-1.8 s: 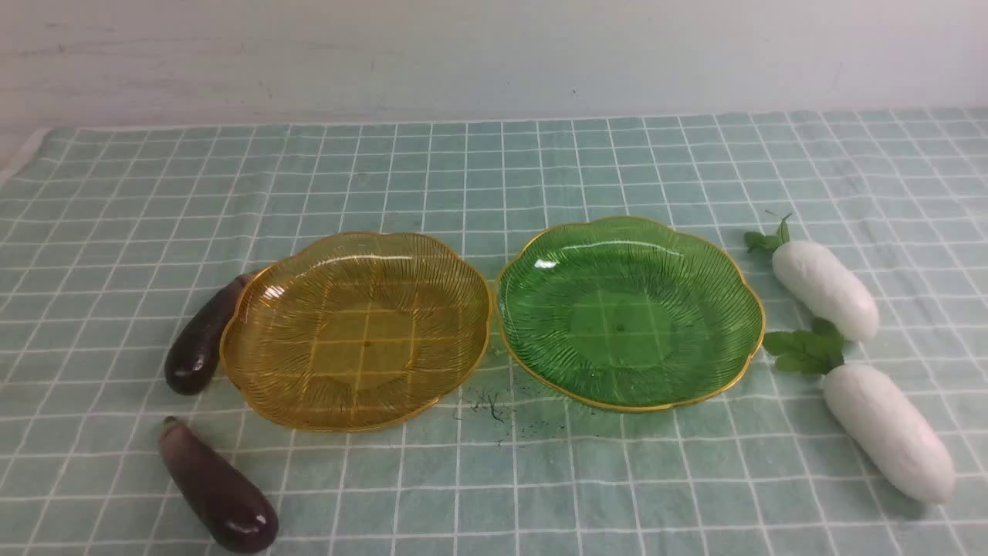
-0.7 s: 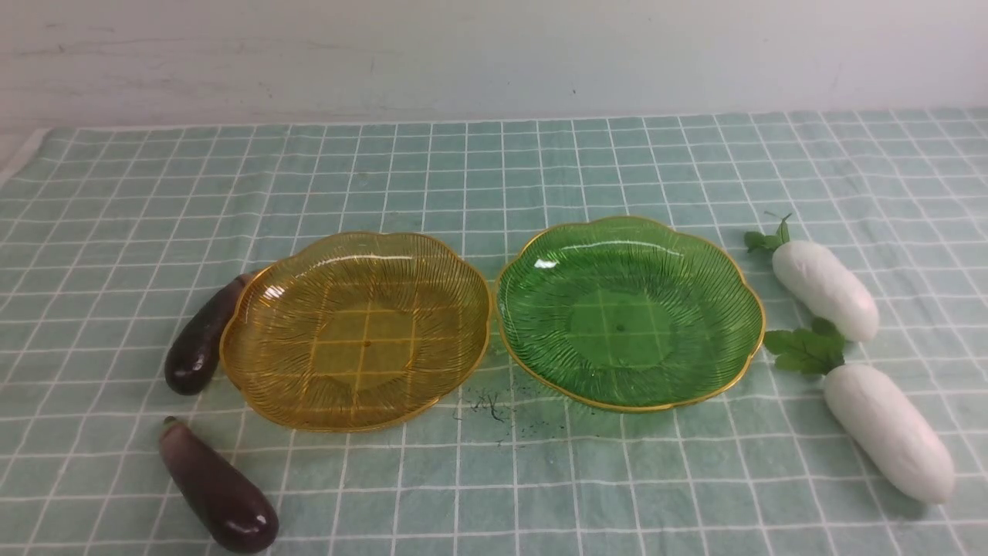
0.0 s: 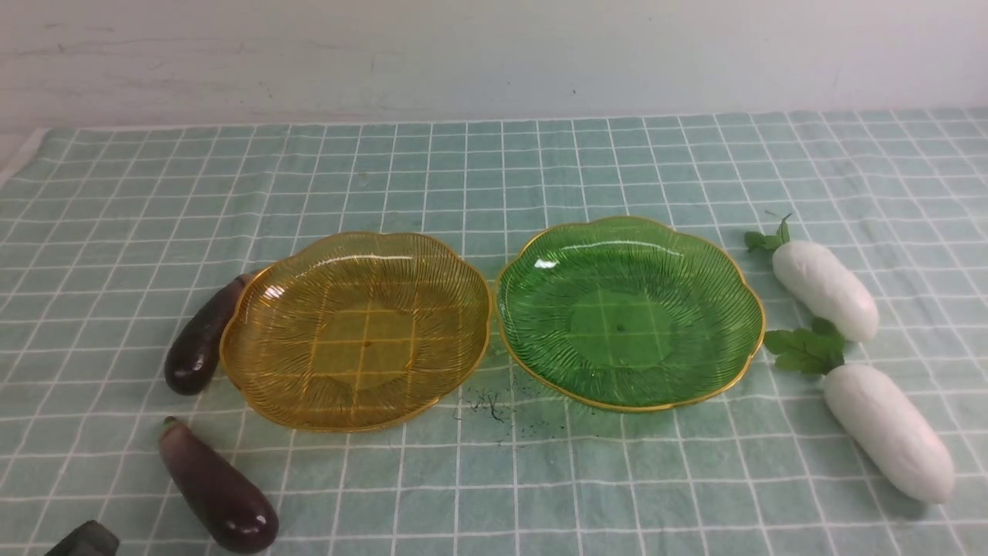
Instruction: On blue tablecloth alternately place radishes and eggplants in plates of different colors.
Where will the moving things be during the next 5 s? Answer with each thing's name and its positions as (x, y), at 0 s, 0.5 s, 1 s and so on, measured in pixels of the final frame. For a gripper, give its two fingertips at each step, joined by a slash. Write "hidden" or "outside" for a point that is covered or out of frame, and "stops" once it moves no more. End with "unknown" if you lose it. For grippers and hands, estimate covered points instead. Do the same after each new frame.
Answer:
white radish with broad leaves: (880, 425) (880, 425) (880, 425) (880, 425) (883, 425) (886, 425) (849, 328) (687, 294) (634, 324) (631, 332) (631, 332)
robot's left gripper: (113, 533)/(113, 533) (103, 500)/(103, 500) (248, 505)/(248, 505) (337, 547)/(337, 547) (339, 540)/(339, 540) (341, 554)/(342, 554) (341, 554)/(342, 554) (339, 541)/(340, 541) (336, 526)/(336, 526) stops
robot's right gripper: outside outside outside (924, 418)/(925, 418) (864, 395)/(924, 380) (850, 422)/(911, 405) (854, 343)/(912, 334) (631, 269)/(674, 264) (609, 309)/(669, 307) (718, 229)/(774, 201) (803, 290)/(859, 260)

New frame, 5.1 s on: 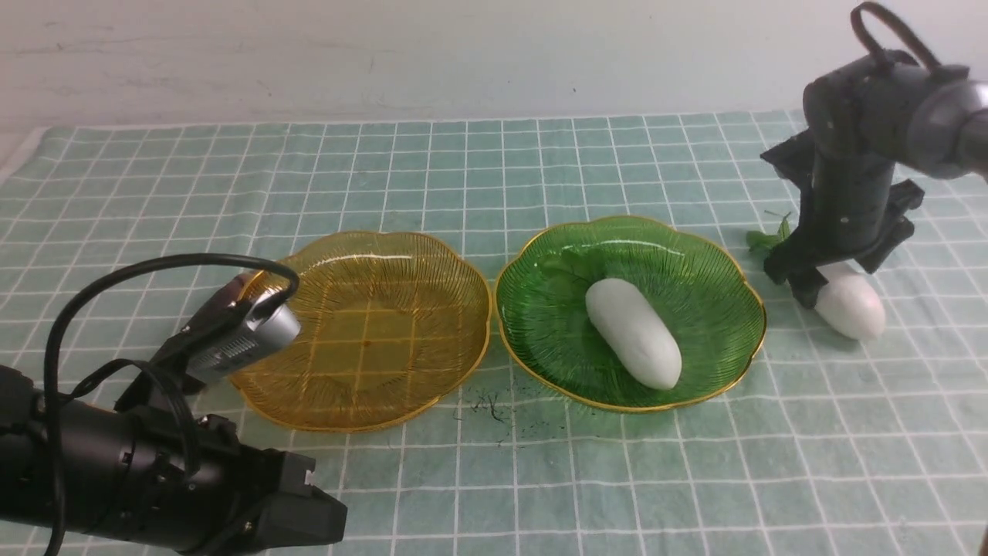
white radish with small leaves: (829, 286) (815, 246) (690, 193) (684, 259) (676, 269) stops
purple eggplant: hidden hidden hidden hidden (219, 490) (219, 490) (224, 475) (219, 486) (262, 426) (332, 352) (364, 338)
robot's left gripper: (336, 526)/(336, 526) (332, 530)/(333, 530) (325, 528)/(326, 528) (315, 533)/(316, 533) (284, 514)/(296, 513) (198, 501)/(246, 490) (196, 486)/(245, 466) (202, 485)/(247, 468) (131, 417)/(185, 414) (317, 339)/(355, 344) (364, 314)/(409, 321)
robot's right gripper: (807, 301)/(862, 270) (791, 261)/(838, 240) (661, 203)/(709, 202) (659, 257)/(708, 248) (676, 278)/(747, 271) (806, 281)/(866, 274) (847, 339)/(902, 331) stops

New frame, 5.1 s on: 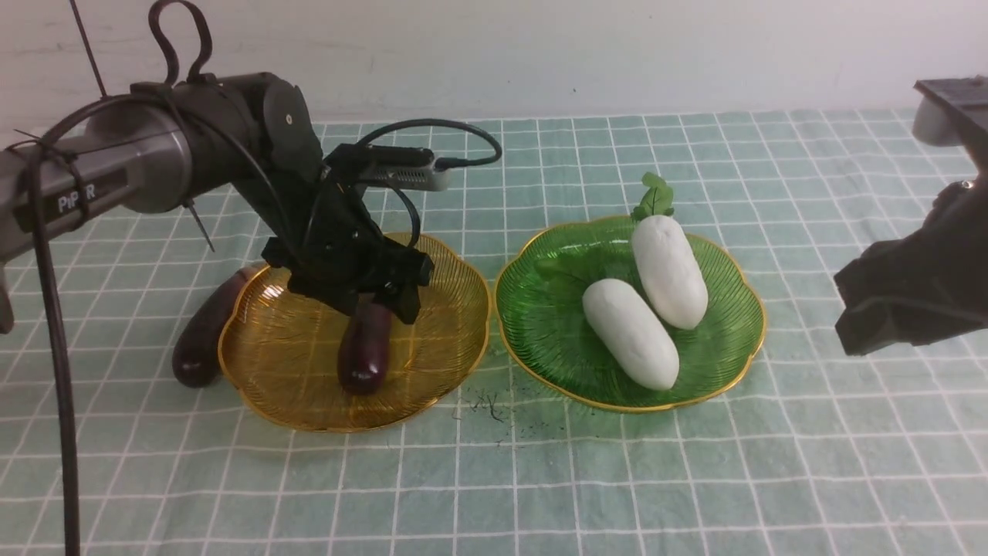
purple eggplant: (366, 337) (323, 330) stops
dark purple eggplant: (208, 329) (208, 329) (209, 328) (210, 326) (199, 323) (173, 315) (179, 242) (353, 279) (410, 322) (398, 325) (401, 327)
robot's left gripper: (362, 308)/(412, 316) (252, 233)/(265, 238) (156, 283)/(158, 283) (182, 312)/(220, 303) (186, 291)/(229, 280) (197, 319)/(236, 310) (187, 227)/(216, 221) (357, 255)/(387, 255) (357, 237)/(404, 242) (331, 215)/(332, 215) (329, 217)/(329, 217)
robot's right gripper: (849, 338)/(904, 330) (851, 338)/(905, 330) (850, 335)/(905, 327) (849, 332)/(904, 324) (849, 332)/(904, 324) (849, 332)/(903, 324) (848, 331)/(903, 323) (844, 323)/(899, 315) (847, 329)/(901, 320) (853, 339)/(883, 333) (958, 282)/(958, 282)

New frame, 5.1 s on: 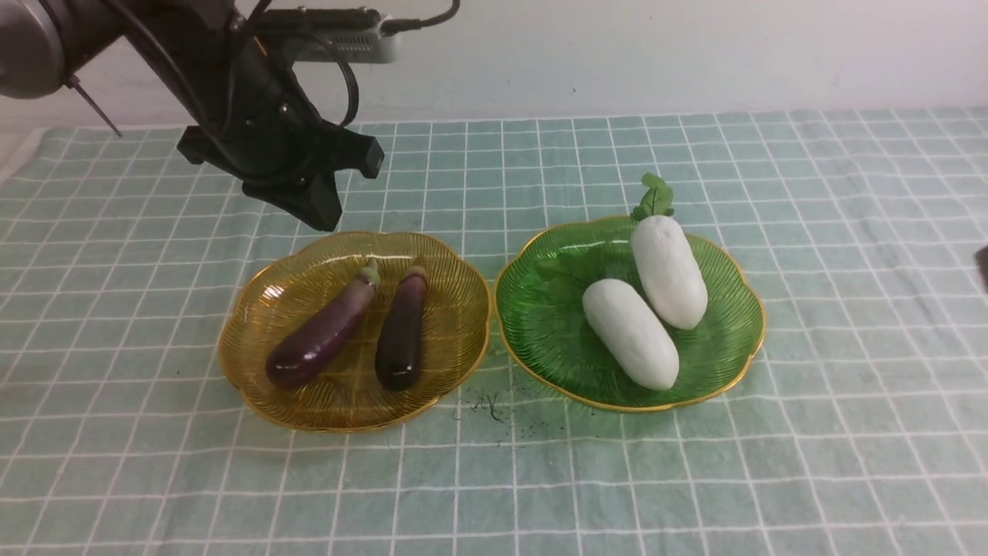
robot's left gripper: (331, 222)/(331, 222) (326, 228)/(326, 228) (308, 226)/(308, 226) (300, 225)/(300, 225) (300, 225)/(300, 225) (263, 147)/(263, 147) (124, 90)/(124, 90) (71, 440)/(71, 440) (64, 461)/(64, 461) (53, 517)/(53, 517) outside

